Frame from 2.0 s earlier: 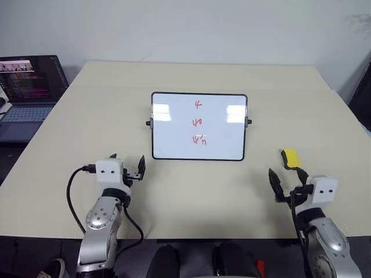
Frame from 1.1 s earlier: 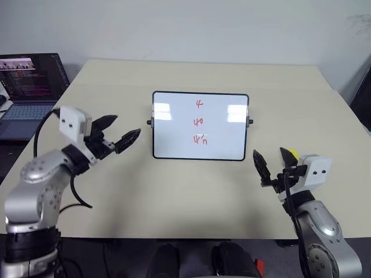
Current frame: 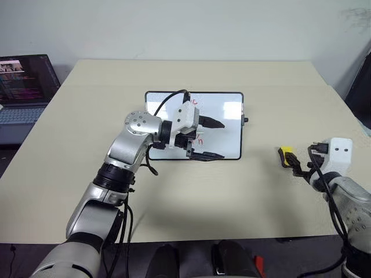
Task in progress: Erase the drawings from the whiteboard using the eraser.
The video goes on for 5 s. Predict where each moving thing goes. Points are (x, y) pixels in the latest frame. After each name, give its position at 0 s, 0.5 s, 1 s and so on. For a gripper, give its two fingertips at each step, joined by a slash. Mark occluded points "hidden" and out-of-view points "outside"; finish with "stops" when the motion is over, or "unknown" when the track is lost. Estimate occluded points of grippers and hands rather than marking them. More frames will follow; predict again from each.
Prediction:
yellow and black eraser: (287, 157) (288, 157) (288, 157) (285, 155) (275, 153) (232, 133) (197, 100) (197, 105) (200, 105) (201, 104) (198, 111)
left gripper: (225, 127)/(225, 157) (225, 127)/(225, 157) (224, 127)/(224, 157) (216, 126)/(218, 154) (197, 123)/(205, 148) (169, 118)/(184, 138) (158, 114)/(174, 130) (163, 116)/(180, 134) (166, 118)/(182, 134) (167, 118)/(183, 135) (169, 119)/(185, 136)
right gripper: (285, 152)/(317, 147) (283, 151)/(308, 148) (281, 150)/(299, 149) (276, 148)/(291, 147) (265, 147)/(281, 145) (219, 129)/(235, 124) (190, 101)/(202, 93) (190, 107)/(202, 99) (192, 107)/(205, 99) (193, 105)/(205, 97) (191, 112)/(203, 105)

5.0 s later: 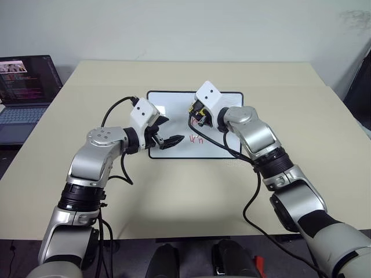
yellow and black eraser: (198, 111) (197, 103) (198, 109) (202, 108) (199, 106) (196, 110) (194, 111) (208, 110) (218, 132) (206, 129) (198, 112)
left gripper: (169, 119)/(185, 136) (170, 118)/(185, 136) (171, 118)/(186, 136) (172, 119)/(187, 136) (173, 120)/(188, 137) (174, 120)/(189, 137) (174, 120)/(189, 138) (165, 123)/(182, 138) (153, 122)/(171, 135) (151, 127)/(169, 141) (150, 137)/(168, 151)
right gripper: (191, 112)/(203, 105) (189, 104)/(201, 97) (190, 111)/(202, 104) (195, 110)/(207, 103) (192, 108)/(204, 101) (189, 111)/(201, 104) (187, 112)/(199, 104) (198, 111)/(211, 103) (206, 131)/(221, 124) (195, 129)/(208, 121) (189, 113)/(202, 104)

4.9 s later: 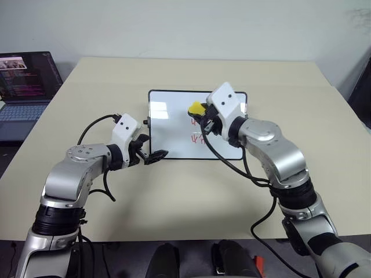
yellow and black eraser: (199, 112) (197, 112) (195, 111) (193, 126) (201, 118) (204, 108) (198, 125) (205, 115) (205, 115) (206, 115) (203, 120)
left gripper: (151, 137)/(169, 151) (148, 135)/(166, 150) (145, 133)/(164, 149) (150, 136)/(168, 152) (153, 137)/(170, 154) (155, 138)/(172, 155) (157, 138)/(173, 156) (157, 137)/(174, 155) (159, 138)/(175, 155) stops
right gripper: (189, 113)/(202, 104) (188, 113)/(201, 103) (186, 112)/(199, 103) (186, 129)/(198, 119) (193, 121)/(205, 111) (197, 111)/(209, 102) (192, 128)/(203, 119) (198, 119)/(210, 109) (199, 119)/(210, 109) (199, 119)/(210, 108) (196, 124)/(207, 113)

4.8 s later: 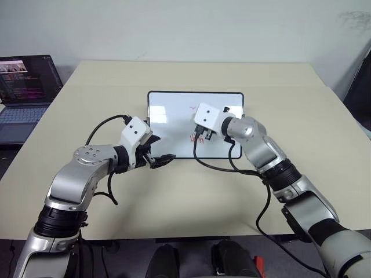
yellow and black eraser: (203, 123) (201, 116) (199, 109) (200, 111) (207, 124) (216, 145) (217, 151) (197, 136) (203, 133) (204, 133) (202, 136)
left gripper: (161, 138)/(176, 155) (161, 139)/(176, 155) (161, 139)/(177, 156) (161, 139)/(176, 156) (157, 143)/(171, 161) (150, 150)/(163, 169) (145, 152)/(158, 170) (150, 149)/(163, 167) (156, 150)/(168, 169) (158, 152)/(169, 171) (158, 154)/(168, 173)
right gripper: (197, 127)/(208, 116) (195, 120)/(206, 109) (193, 113)/(204, 102) (193, 115)/(204, 104) (198, 127)/(210, 116) (206, 147)/(217, 136) (208, 153)/(219, 141) (190, 141)/(200, 129) (197, 137)/(205, 124) (197, 138)/(205, 125) (195, 141)/(202, 129)

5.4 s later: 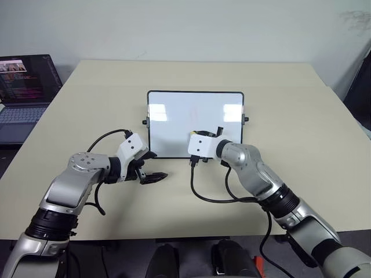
yellow and black eraser: (201, 138) (199, 141) (207, 138) (206, 140) (209, 145) (213, 140) (211, 134) (207, 128) (202, 122) (219, 129) (252, 146)
left gripper: (158, 155)/(168, 174) (158, 156)/(169, 175) (159, 156)/(170, 175) (159, 156)/(170, 175) (160, 156)/(170, 175) (160, 156)/(171, 176) (161, 157)/(171, 177) (161, 157)/(171, 177) (161, 158)/(172, 177) (179, 152)/(187, 173) (209, 145)/(213, 170)
right gripper: (194, 144)/(201, 131) (193, 147)/(199, 134) (200, 144)/(207, 131) (200, 146)/(206, 133) (203, 151)/(209, 138) (206, 146)/(213, 133) (204, 139)/(211, 126) (200, 133)/(208, 120) (195, 126)/(205, 115) (210, 130)/(222, 121) (242, 144)/(257, 138)

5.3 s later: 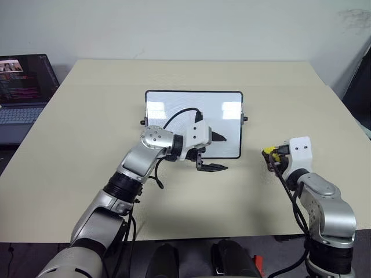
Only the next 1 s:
left gripper: (227, 140)/(228, 168) (232, 141)/(234, 168) (187, 137)/(199, 155)
right gripper: (262, 152)/(278, 149) (259, 147)/(286, 143) (256, 149)/(283, 145)

